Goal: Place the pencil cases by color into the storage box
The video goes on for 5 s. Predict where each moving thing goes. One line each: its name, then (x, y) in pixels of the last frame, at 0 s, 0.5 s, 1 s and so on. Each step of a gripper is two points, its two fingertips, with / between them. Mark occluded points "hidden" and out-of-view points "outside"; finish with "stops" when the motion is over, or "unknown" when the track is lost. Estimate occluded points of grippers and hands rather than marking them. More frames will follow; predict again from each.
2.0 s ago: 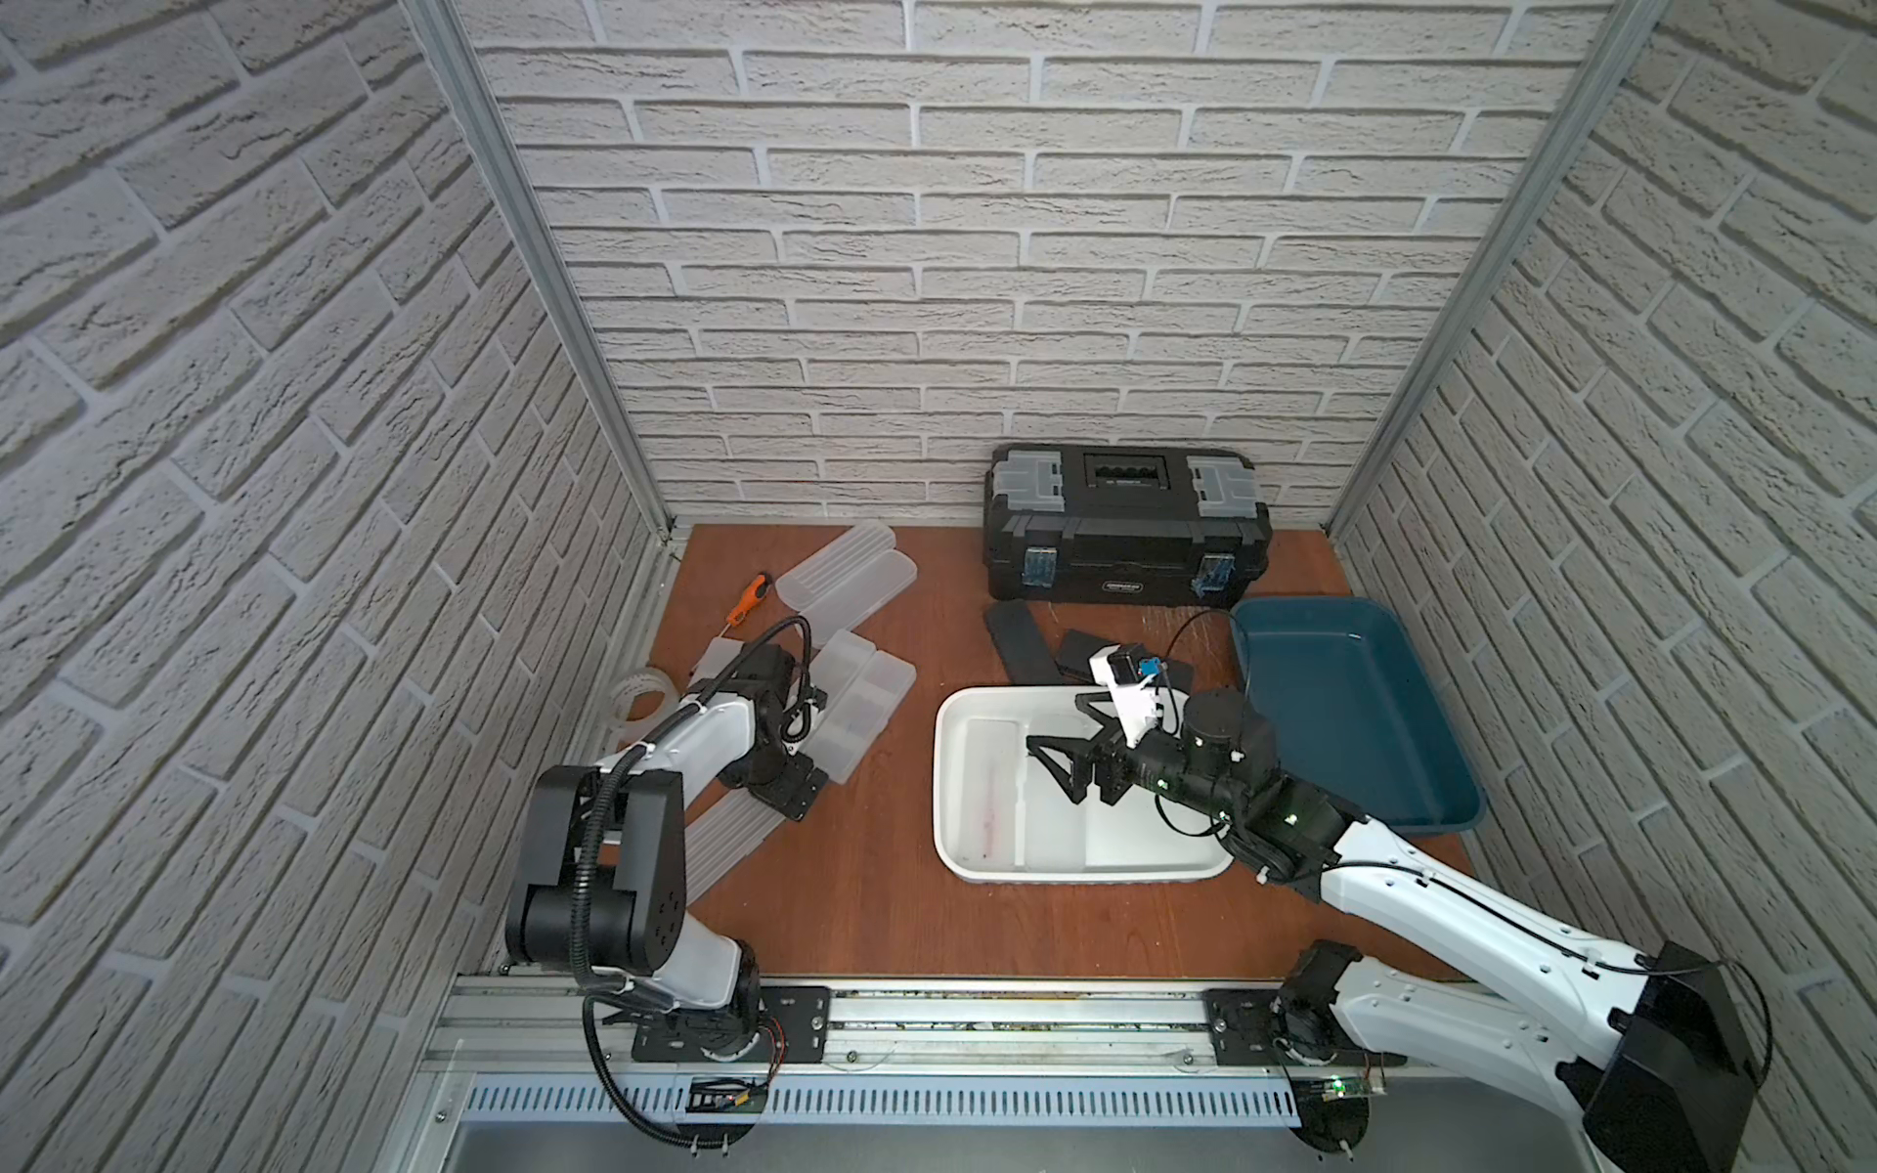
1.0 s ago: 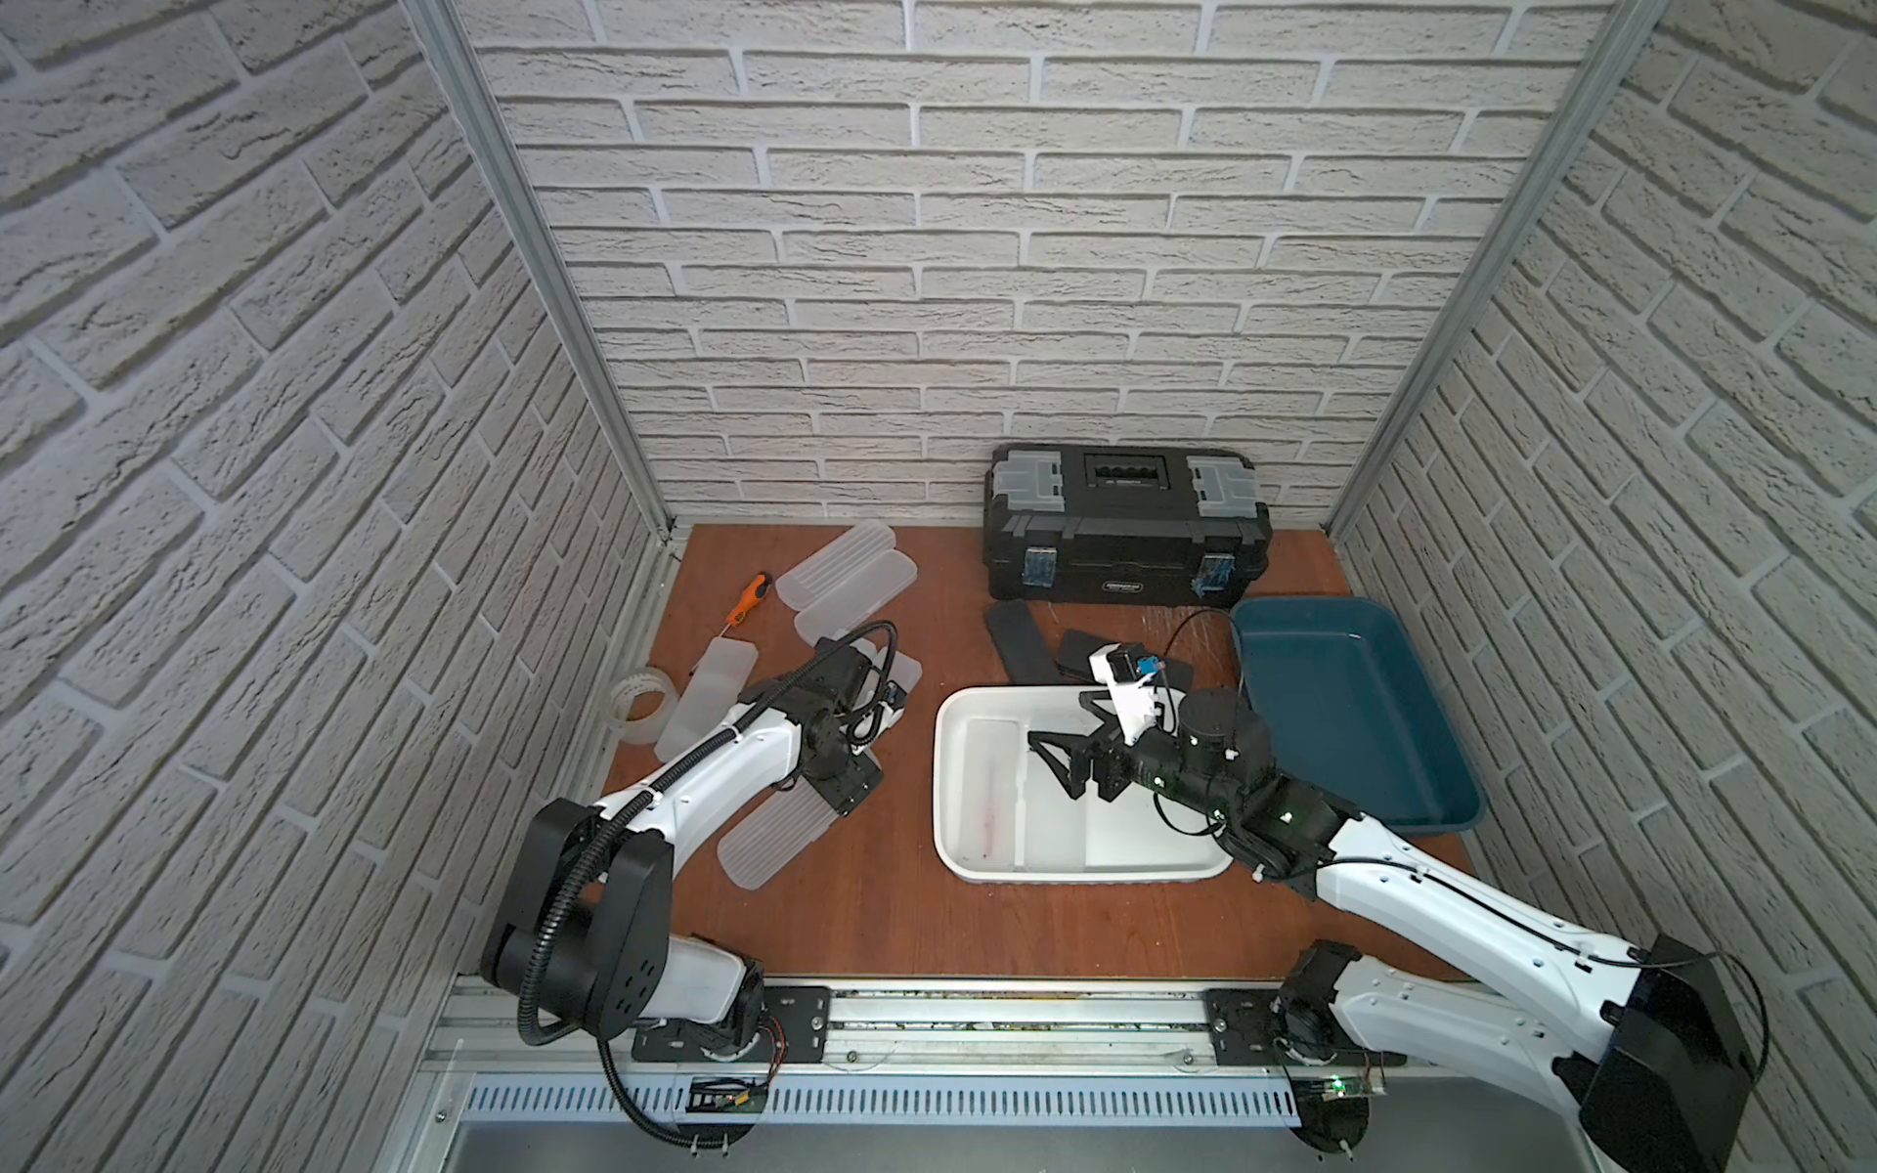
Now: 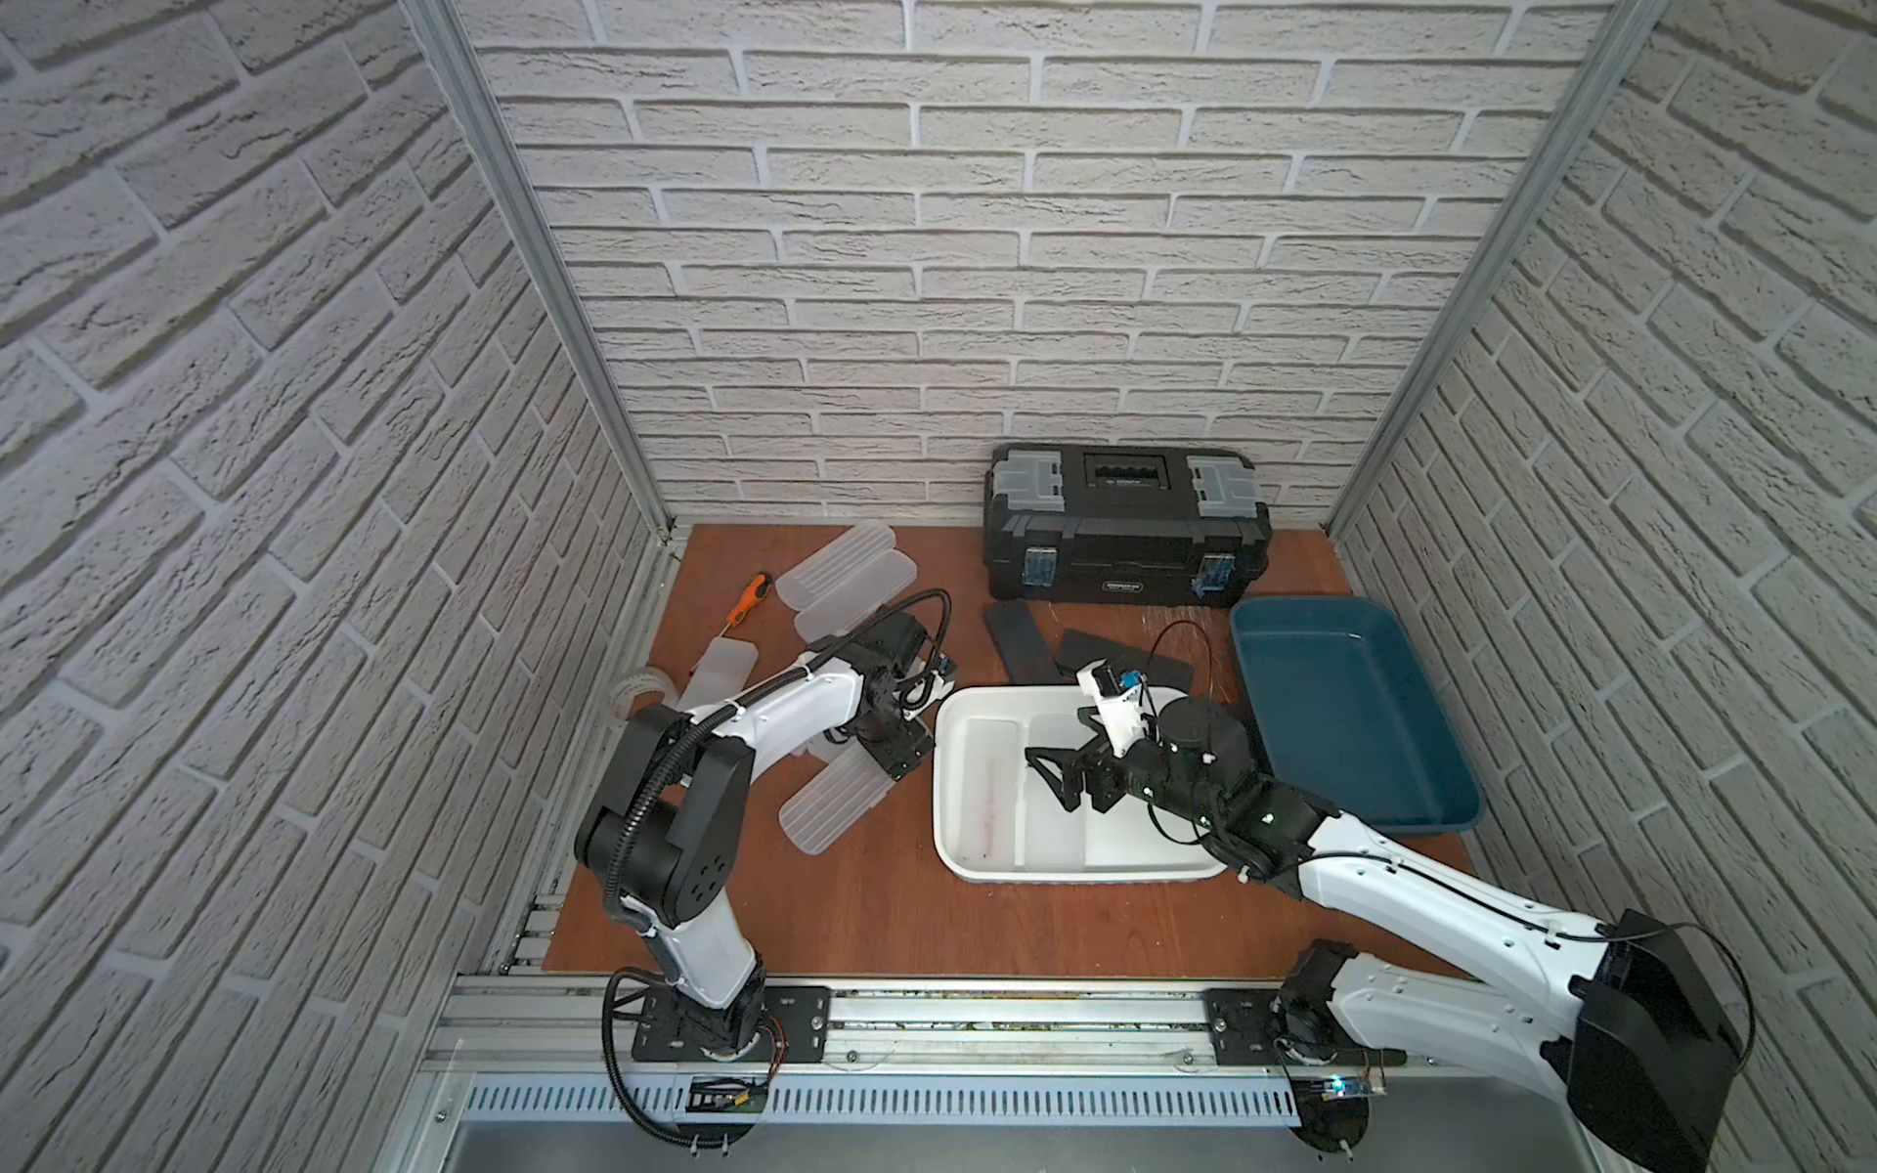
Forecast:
translucent pencil case: (850, 789) (865, 795) (865, 796) (865, 798) (865, 798) (877, 804) (885, 802) (886, 803) (886, 798) (895, 777) (956, 760)
robot's left gripper: (874, 727)/(913, 762) (853, 712)/(900, 749) (829, 750)/(896, 777) (821, 797)/(891, 808) (822, 802)/(891, 812) (845, 809)/(907, 816) (859, 802)/(919, 807) (863, 802)/(919, 805) (844, 803)/(902, 806) (858, 769)/(917, 771) (931, 749)/(990, 756)
robot's right gripper: (1026, 755)/(1075, 717) (1021, 758)/(1068, 718) (1020, 759)/(1068, 719) (1019, 761)/(1066, 720) (1017, 763)/(1064, 721) (1016, 765)/(1063, 722) (1015, 766)/(1063, 723) (1012, 763)/(1061, 719) (1015, 760)/(1065, 715) (1025, 752)/(1078, 709) (1114, 699)/(1187, 678)

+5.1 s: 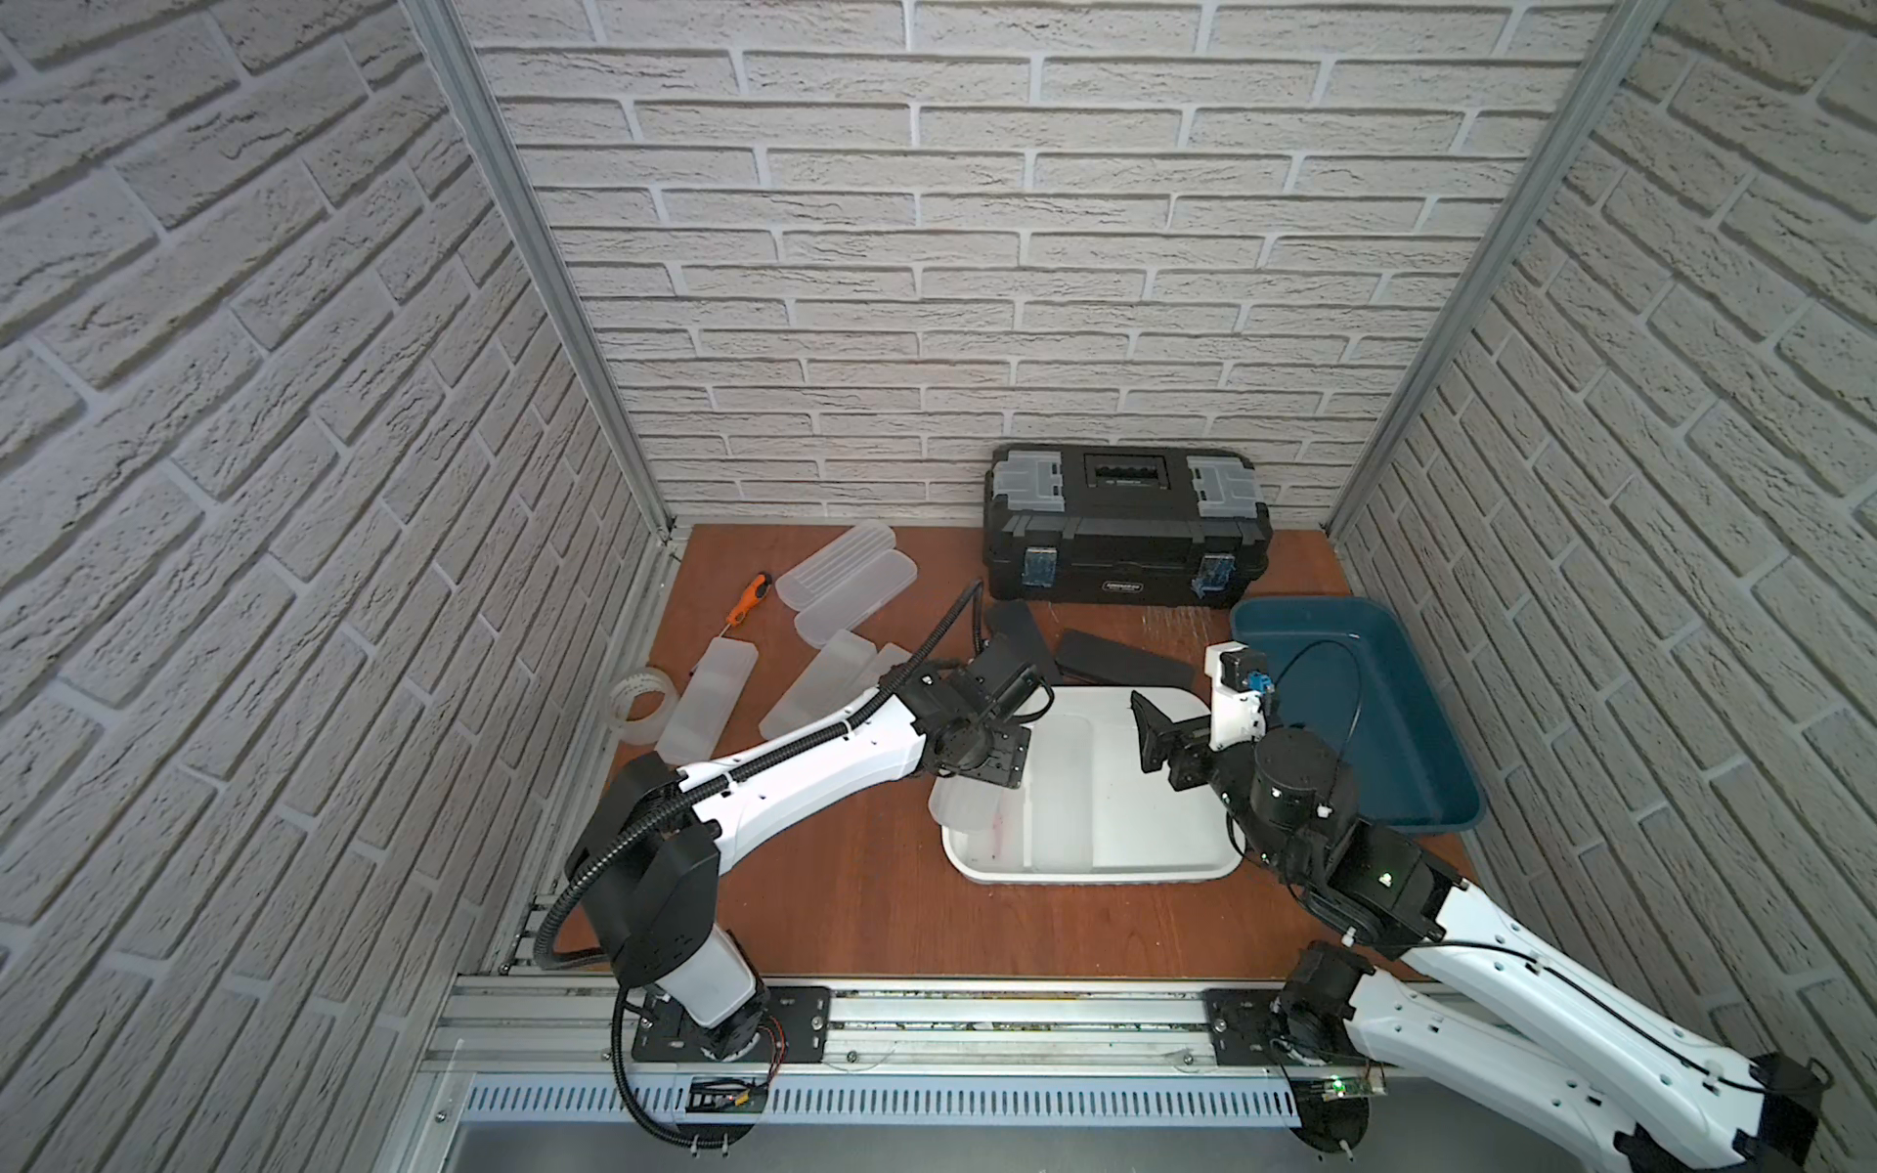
translucent pencil case: (977, 757) (1006, 789) (997, 786) stops
robot's left gripper: (951, 749)/(1010, 757) (981, 767)/(1039, 771) (973, 779)/(1031, 778) (967, 798)/(1023, 797) (964, 797)/(1024, 797) (949, 730)/(1027, 739) (829, 686)/(905, 691) (793, 689)/(862, 700) (726, 674)/(794, 671) (684, 684)/(749, 680) (681, 697)/(744, 693)
robot's right gripper: (1133, 696)/(1209, 679) (1155, 692)/(1235, 681) (1150, 694)/(1229, 684) (1144, 696)/(1222, 685) (1147, 695)/(1226, 685) (1152, 696)/(1231, 687) (1125, 703)/(1199, 686) (1031, 766)/(1078, 716) (997, 816)/(1034, 747) stops

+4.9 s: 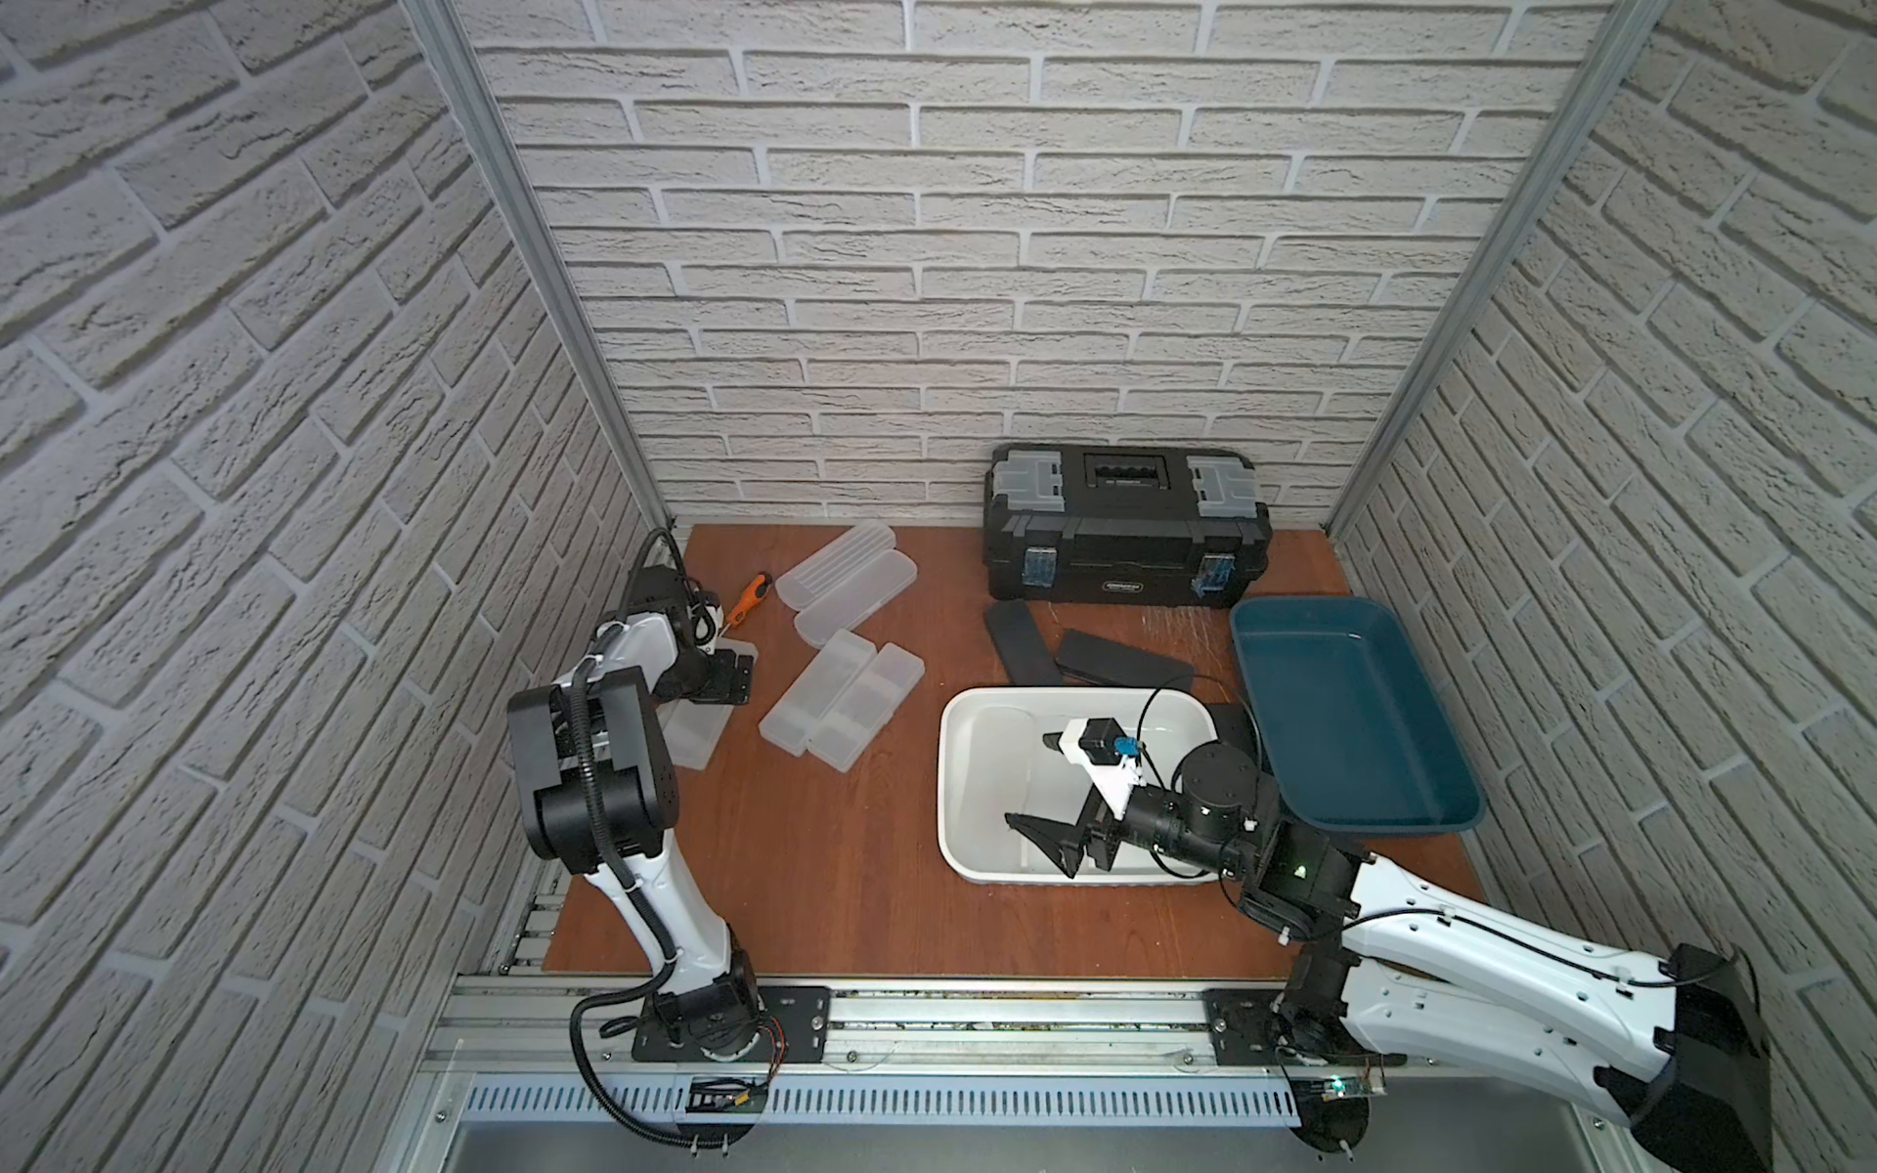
robot's left gripper: (682, 694)/(745, 690) (677, 701)/(740, 698) (677, 700)/(736, 696) (686, 697)/(743, 694) (691, 698)/(748, 697) (698, 684)/(745, 685) (703, 683)/(748, 683) (712, 674)/(757, 672) (718, 647)/(764, 643) (722, 676)/(767, 671) (716, 686)/(761, 683)
robot's right gripper: (1006, 819)/(1041, 745) (1003, 821)/(1038, 746) (954, 790)/(994, 726) (863, 686)/(925, 660) (839, 684)/(900, 674) (832, 699)/(890, 691) (833, 701)/(892, 695) (843, 714)/(901, 707) stops

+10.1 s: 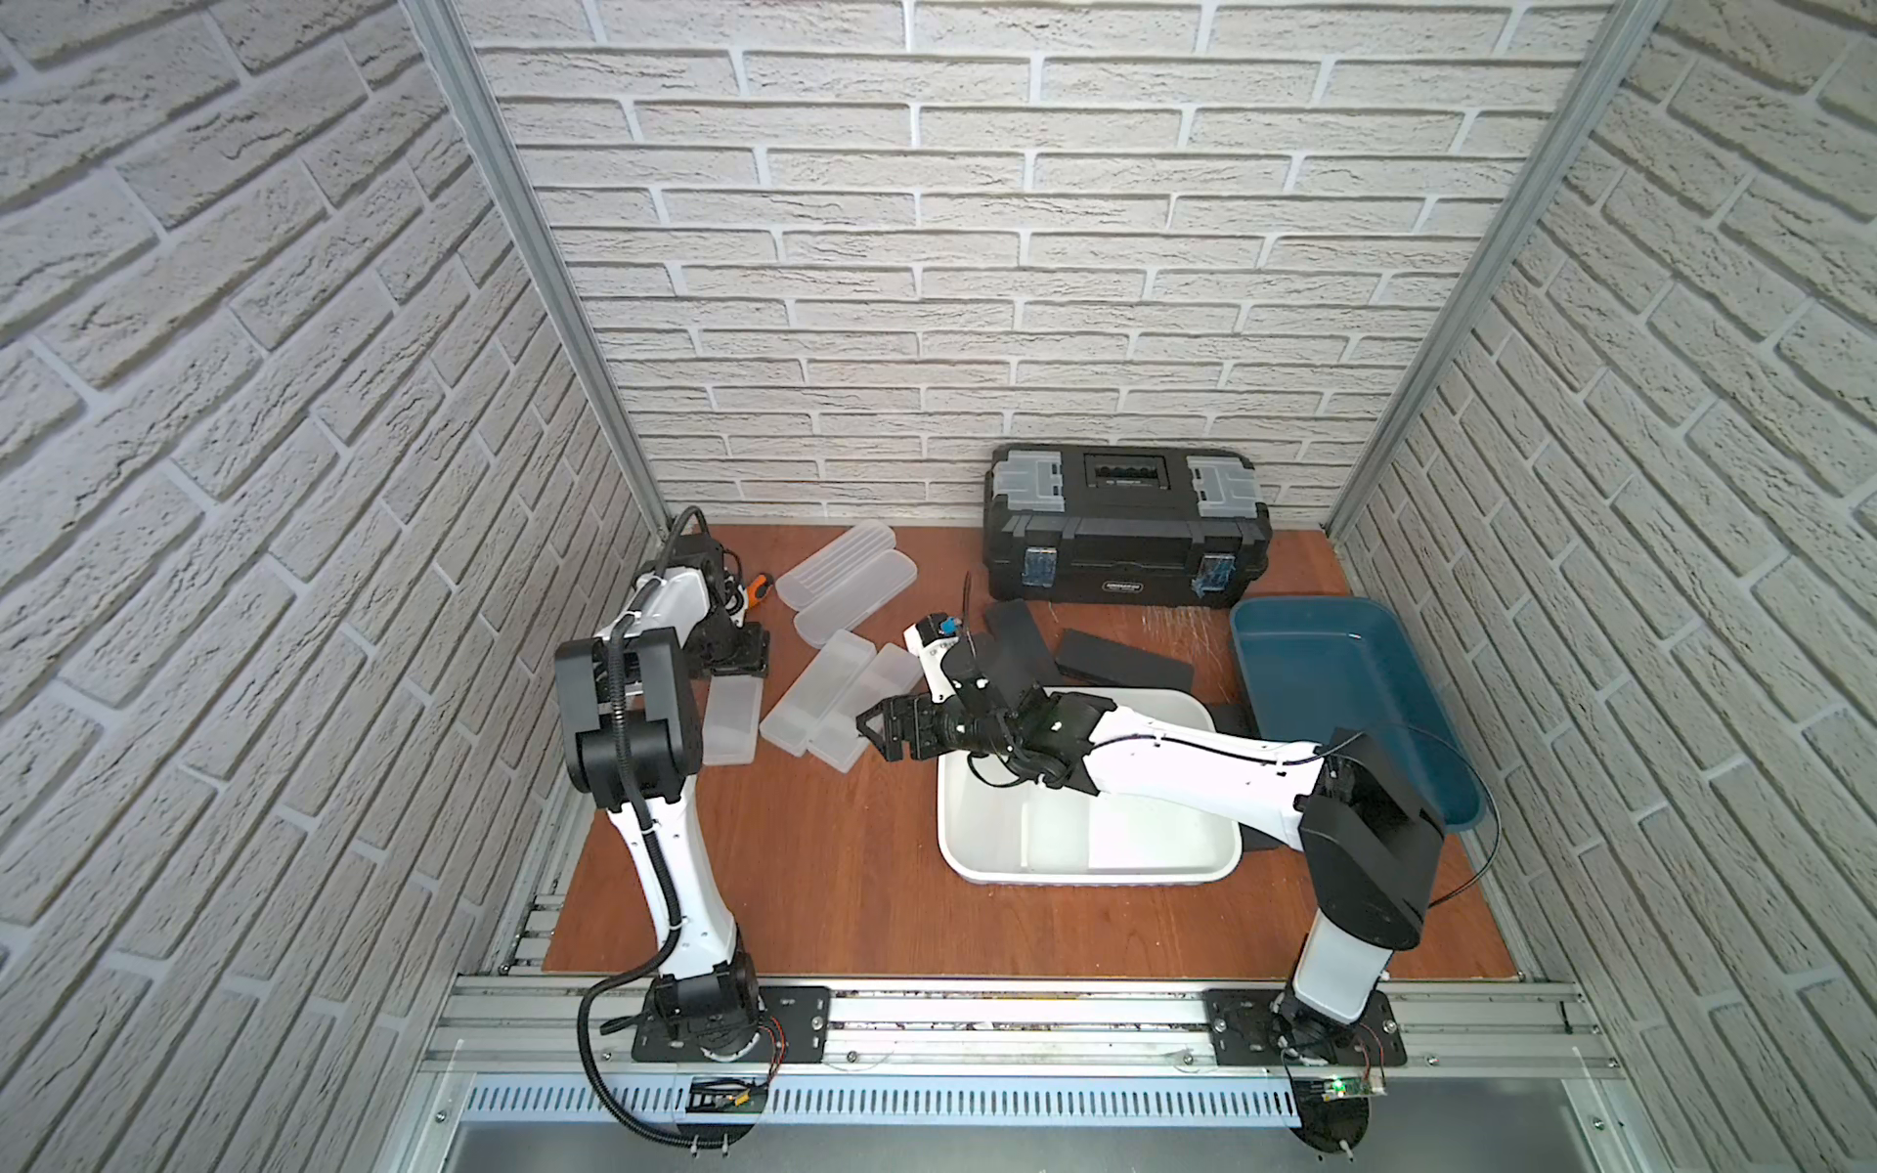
translucent pencil case: (733, 698) (736, 651) (810, 633) (883, 616) (923, 603) (952, 591) (978, 580) (1005, 569) (1022, 570) (1025, 587) (1029, 604)
robot's left gripper: (719, 675)/(763, 669) (725, 618)/(772, 613) (803, 607)/(849, 603) (873, 587)/(915, 580) (913, 573)/(953, 565) (951, 549)/(988, 541) (1000, 534)/(1032, 526) (1014, 529)/(1045, 523) (1012, 532)/(1051, 525) (996, 520)/(1042, 517) (943, 480)/(994, 475)
robot's right gripper: (858, 723)/(912, 710) (863, 726)/(916, 713) (889, 713)/(931, 709) (915, 677)/(945, 675) (933, 640)/(940, 638) (974, 602)/(973, 599) (991, 596)/(987, 594) (999, 591)/(994, 588) (1000, 595)/(996, 593) (996, 605)/(1007, 600) (996, 650)/(1029, 640)

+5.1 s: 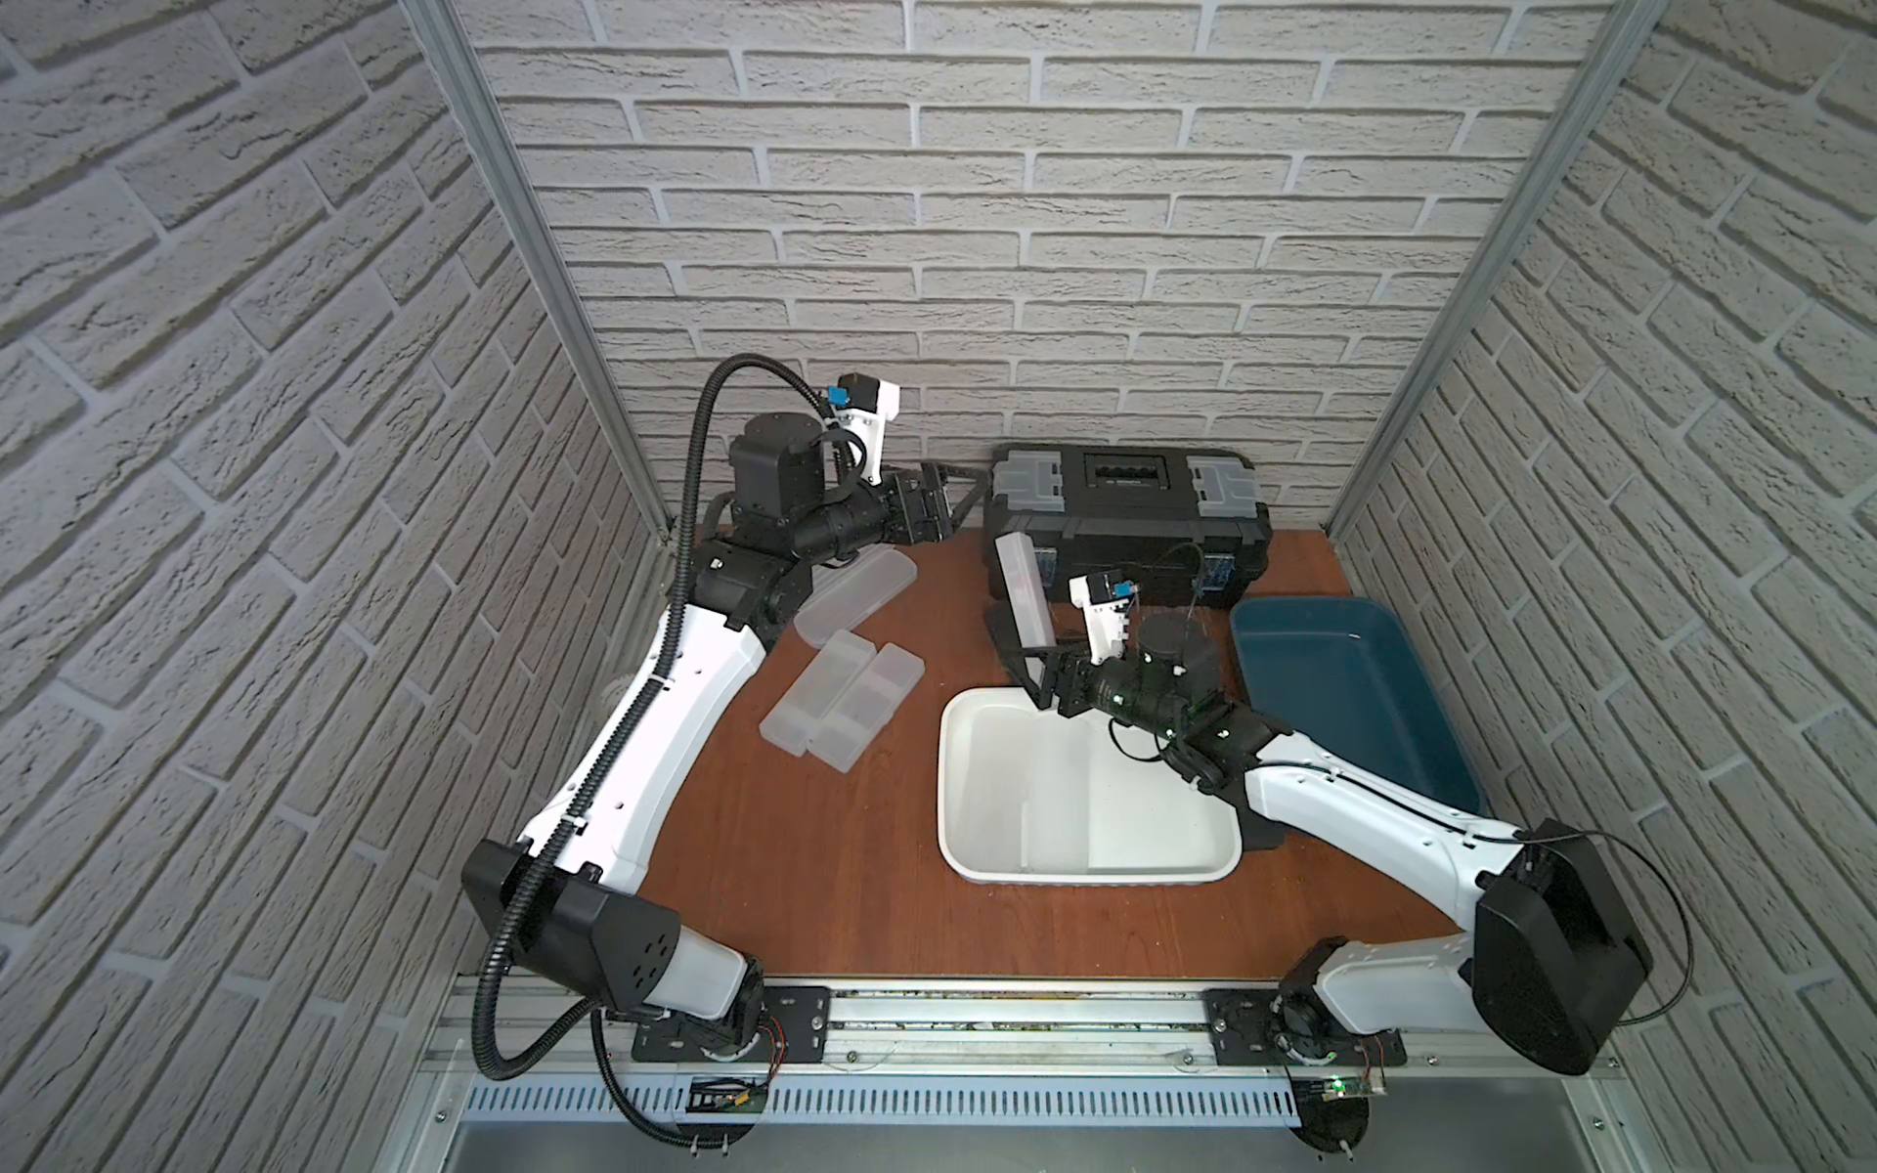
translucent pencil case: (1029, 607) (1098, 643) (1124, 707) (1128, 757) (1129, 771) stops
robot's left gripper: (933, 482)/(984, 477) (896, 544)/(954, 537) (879, 614)/(940, 613) (875, 640)/(935, 641) (876, 643)/(935, 645) (877, 647)/(935, 651) (878, 653)/(936, 656) (879, 654)/(937, 657) (881, 655)/(938, 658) (882, 655)/(939, 658) (848, 645)/(915, 648)
robot's right gripper: (1004, 656)/(1039, 646) (1075, 681)/(1124, 675) (1099, 747)/(1154, 741) (1108, 794)/(1164, 785) (1112, 804)/(1168, 793) (1117, 802)/(1172, 793) (1115, 799)/(1169, 790) (1103, 800)/(1155, 790) (1100, 810)/(1156, 799) (1097, 795)/(1160, 784) (1069, 761)/(1128, 741)

